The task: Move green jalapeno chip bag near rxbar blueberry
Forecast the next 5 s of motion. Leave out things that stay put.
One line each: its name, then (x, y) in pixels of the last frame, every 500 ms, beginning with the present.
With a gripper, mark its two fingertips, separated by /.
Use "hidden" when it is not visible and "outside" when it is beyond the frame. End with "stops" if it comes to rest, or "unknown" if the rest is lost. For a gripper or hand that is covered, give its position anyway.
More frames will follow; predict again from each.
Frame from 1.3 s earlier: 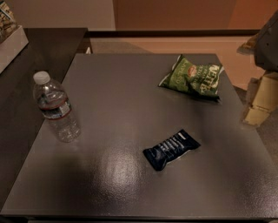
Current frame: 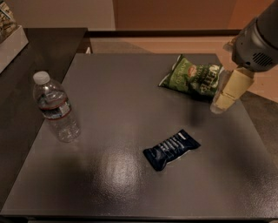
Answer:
green jalapeno chip bag: (193, 79) (193, 79) (193, 79) (193, 79) (193, 79) (195, 78) (193, 76) (187, 74) (175, 74) (162, 77) (154, 79)
robot gripper with tan fingers: (216, 111)/(225, 47) (205, 100)/(217, 46) (197, 94)/(211, 49) (192, 91)/(206, 53) (189, 90)/(203, 57) (191, 85)/(200, 65) (190, 81)/(197, 67) (185, 77)/(191, 64) (173, 78)/(179, 63) (161, 81)/(167, 65) (153, 84)/(159, 67)

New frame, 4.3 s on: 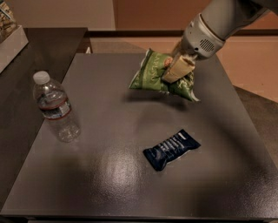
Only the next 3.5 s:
green jalapeno chip bag: (165, 76) (157, 78) (149, 86) (141, 95) (132, 101) (122, 107) (117, 111) (115, 113)
robot gripper with tan fingers: (164, 80)/(170, 64) (156, 83)/(162, 66) (149, 90)/(153, 73) (141, 99)/(145, 81) (132, 106)/(135, 87) (122, 111)/(124, 92) (119, 118)/(117, 90) (120, 126)/(113, 86)

